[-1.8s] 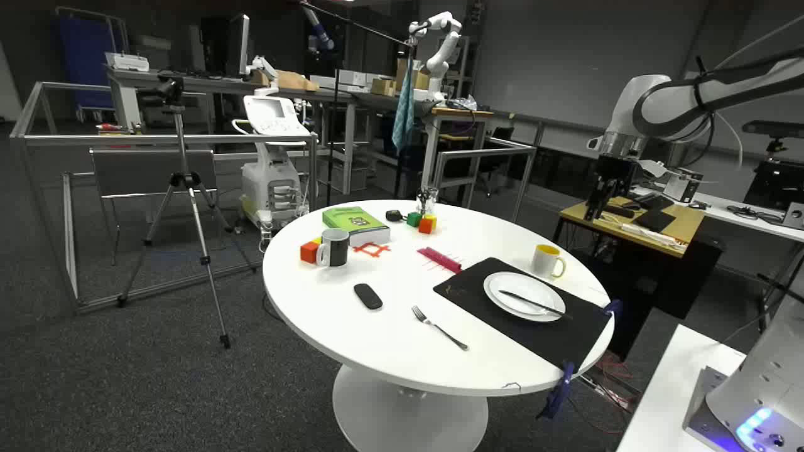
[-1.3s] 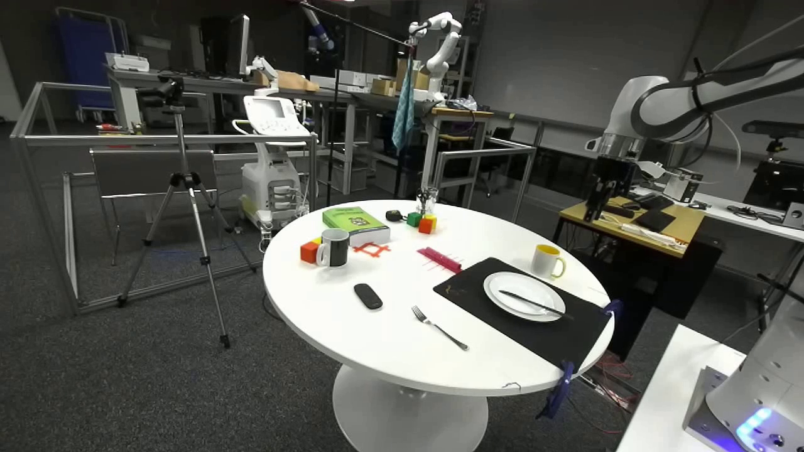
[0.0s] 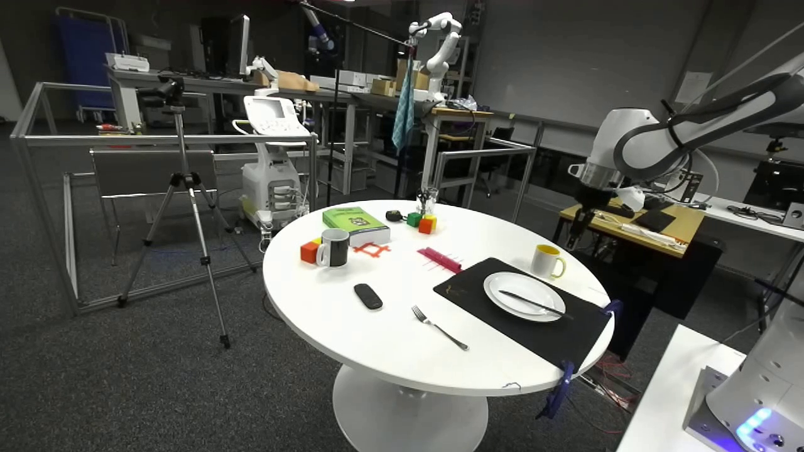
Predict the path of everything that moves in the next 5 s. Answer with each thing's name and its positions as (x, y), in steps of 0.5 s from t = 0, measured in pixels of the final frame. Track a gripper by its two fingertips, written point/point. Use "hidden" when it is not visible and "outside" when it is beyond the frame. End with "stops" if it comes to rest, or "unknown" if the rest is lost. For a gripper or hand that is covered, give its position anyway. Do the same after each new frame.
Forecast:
gripper: (575, 240)/(568, 249) (569, 255)/(562, 266) (569, 263)/(563, 274) (568, 262)/(561, 273) (565, 268)/(558, 279) (560, 279)/(553, 291) (555, 288)/(545, 300) (551, 293)/(541, 305) (547, 295)/(536, 307) (542, 296)/(532, 308) (539, 296)/(530, 309)

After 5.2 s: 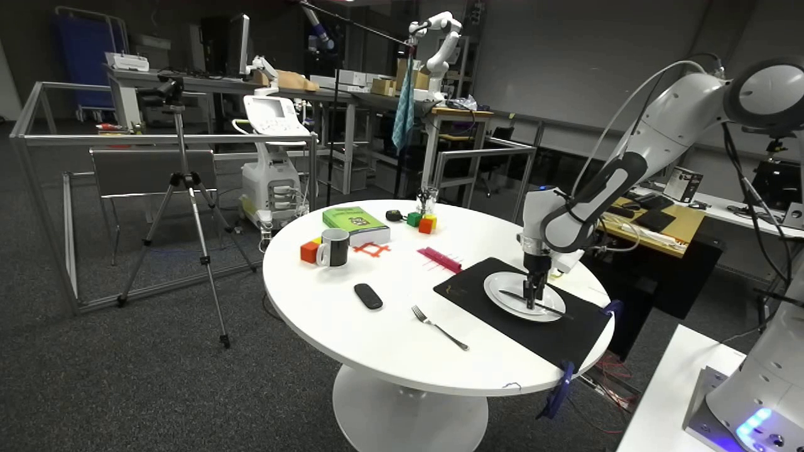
metal table knife: (533, 303) (534, 301) (534, 301) (532, 294) (527, 284) (522, 274) (514, 272) (506, 276) (499, 275) stops
gripper: (538, 299)/(530, 308) (532, 302)/(530, 304) (532, 302)/(530, 304) (530, 296)/(529, 298) (529, 281)/(528, 284) (521, 273)/(519, 276) (511, 272)/(508, 274) (502, 275)/(500, 277) (496, 274)/(493, 276) stops

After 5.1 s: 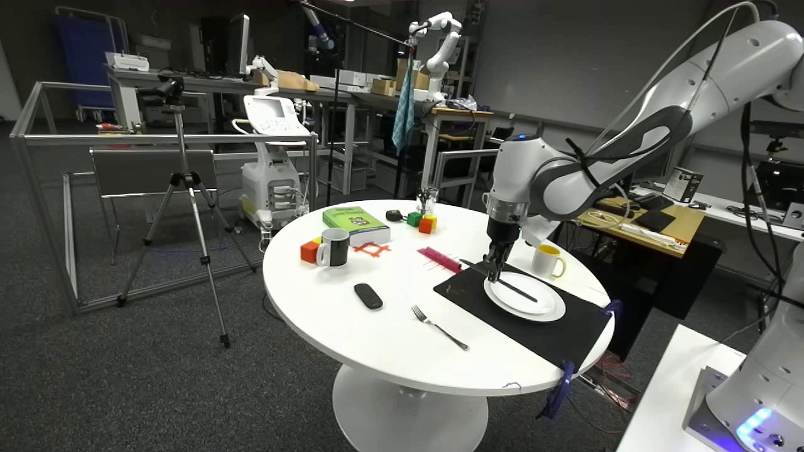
metal table knife: (496, 280) (481, 282) (472, 291) (463, 300) (453, 310) (444, 325) (436, 330) (434, 333) stops
gripper: (493, 279)/(491, 281) (479, 281)/(476, 283) (467, 291)/(465, 294) (458, 297)/(456, 300) (452, 308)/(449, 310) (444, 326)/(441, 328) (437, 328)/(433, 331) (433, 331)/(430, 334) (437, 324)/(423, 336) (438, 309)/(417, 326) (447, 291)/(426, 305)

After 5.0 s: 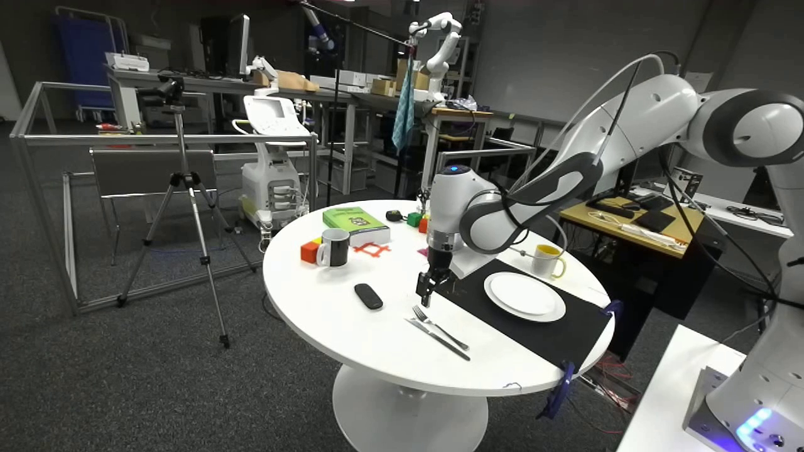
gripper: (447, 291)/(426, 305) (478, 287)/(456, 299) (513, 288)/(490, 298) (541, 293)/(520, 303) (552, 291)/(532, 297) (551, 287)/(535, 292) (552, 291)/(538, 296) (551, 292)/(537, 297) (551, 287)/(536, 292) (564, 285)/(550, 289) (558, 281)/(545, 283)

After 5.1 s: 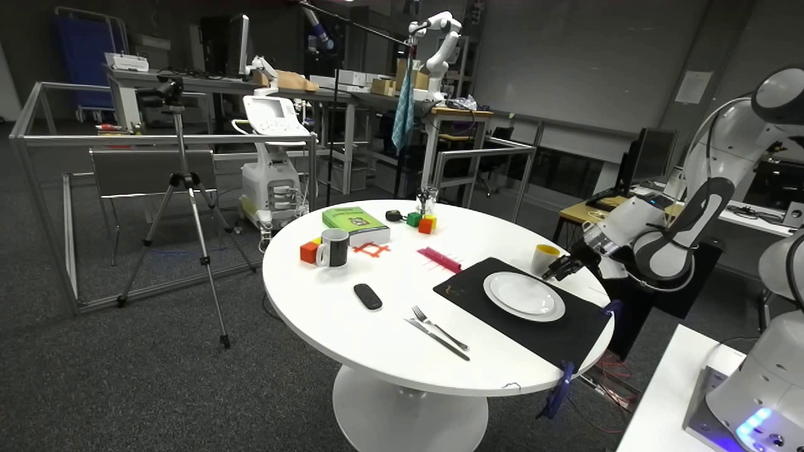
gripper: (556, 279)/(543, 280) (548, 280)/(536, 279) (547, 286)/(534, 285) (550, 283)/(536, 282) (548, 278)/(536, 277) (544, 279)/(533, 277) (537, 283)/(527, 280) (534, 282)/(524, 278) (533, 283)/(523, 279) stops

